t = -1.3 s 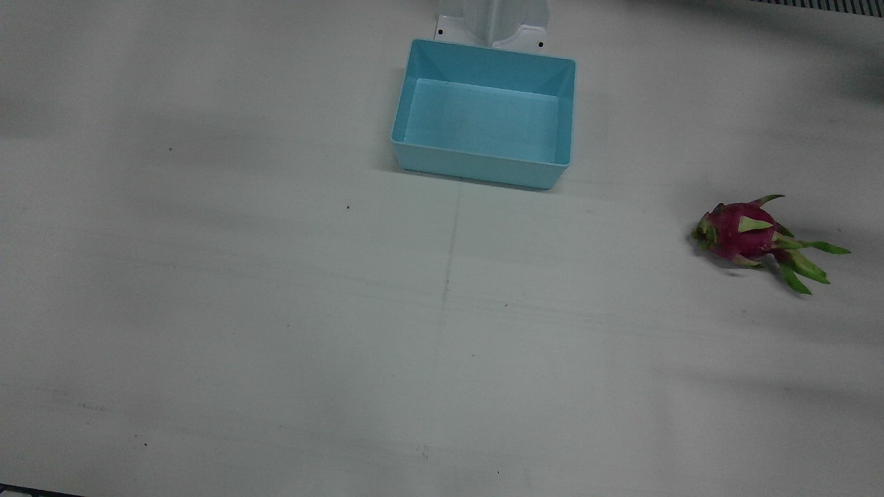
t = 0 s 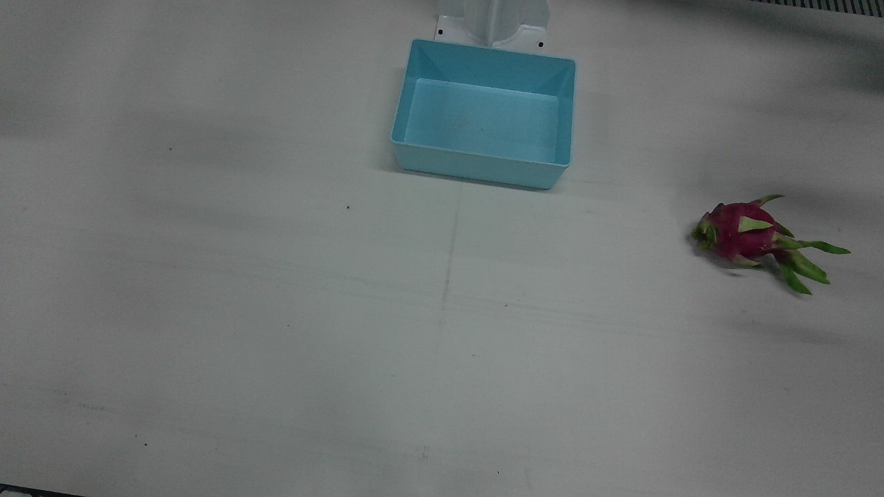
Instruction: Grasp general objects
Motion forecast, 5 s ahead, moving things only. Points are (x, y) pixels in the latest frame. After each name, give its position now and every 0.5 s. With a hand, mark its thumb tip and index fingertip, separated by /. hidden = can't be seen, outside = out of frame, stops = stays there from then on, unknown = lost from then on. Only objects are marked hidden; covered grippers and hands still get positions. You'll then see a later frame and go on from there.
white five-fingered robot hand: outside outside outside (870, 182)/(857, 299) (866, 185)/(855, 289) (862, 187)/(852, 280) (860, 183)/(845, 275) (860, 177)/(836, 272) (860, 185)/(837, 279) stops

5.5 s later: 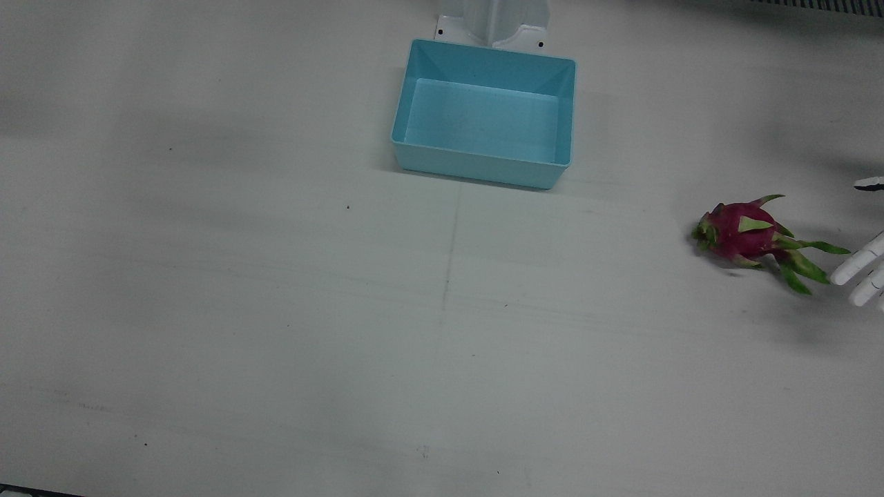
white five-fingered robot hand: (854, 185)/(834, 280) (857, 178)/(837, 270) (860, 174)/(845, 262) (862, 177)/(865, 261) (868, 231)/(879, 313) (872, 280)/(883, 362) outside outside outside outside (820, 191)/(776, 236)

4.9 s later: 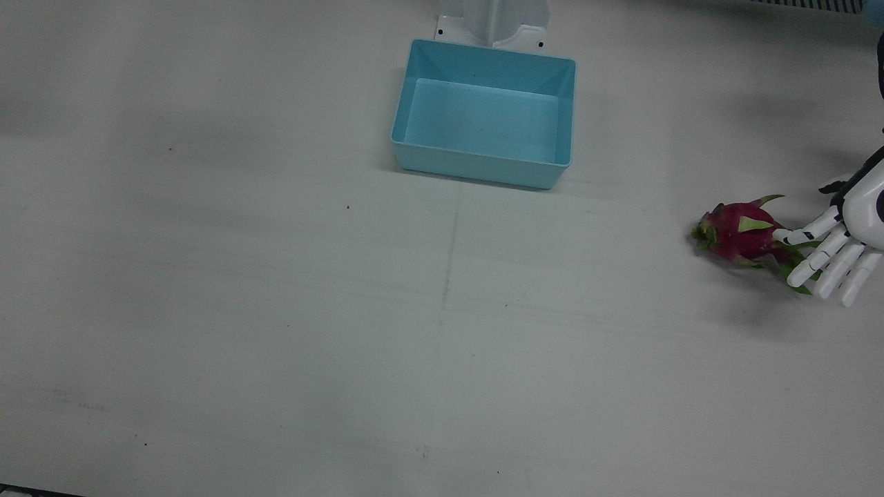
pink dragon fruit: (753, 239) (753, 239) (753, 239) (753, 239) (753, 239) (753, 239) (748, 238) (736, 236) (725, 233) stops
white five-fingered robot hand: (819, 191)/(773, 235) (830, 198)/(799, 251) (837, 204)/(818, 265) (792, 192)/(769, 243) (790, 198)/(761, 245) (796, 207)/(759, 251) (789, 211)/(744, 256) (767, 210)/(713, 261) (745, 208)/(683, 266) (718, 195)/(686, 256) (695, 184)/(689, 247)

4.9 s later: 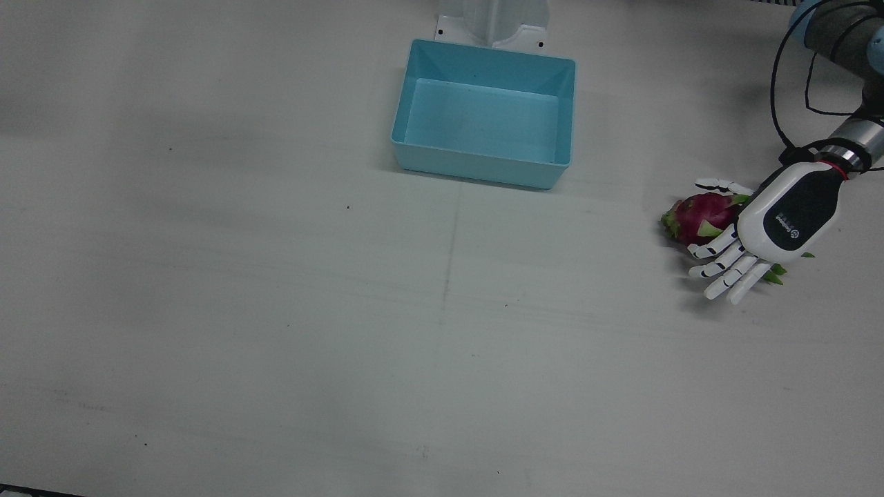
pink dragon fruit: (721, 231) (721, 229) (720, 228) (721, 226) (731, 222) (736, 209) (721, 159) (687, 101) (634, 40) (594, 32) (555, 24)
white five-fingered robot hand: (695, 184)/(689, 247) (699, 185)/(688, 246) (703, 186)/(687, 244) (708, 186)/(688, 243) (714, 178)/(699, 241) (719, 163)/(706, 229) (714, 109)/(691, 164) (687, 54)/(658, 96) (637, 0)/(605, 26) (596, 0)/(564, 17) (555, 0)/(523, 8)

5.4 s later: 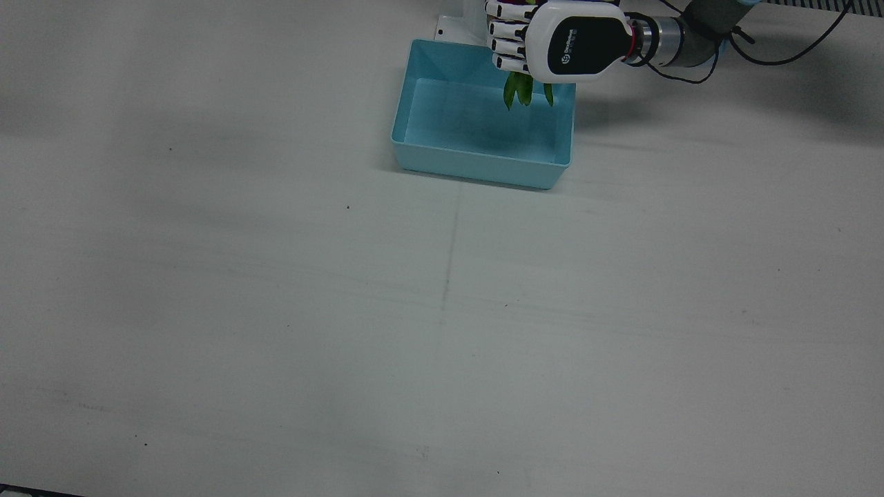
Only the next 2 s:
pink dragon fruit: (521, 18) (516, 14) (510, 10) (488, 48) (454, 115)
white five-fingered robot hand: (521, 0)/(488, 0) (508, 0)/(477, 0) (496, 0)/(466, 0) (496, 0)/(467, 0) (506, 0)/(476, 0)

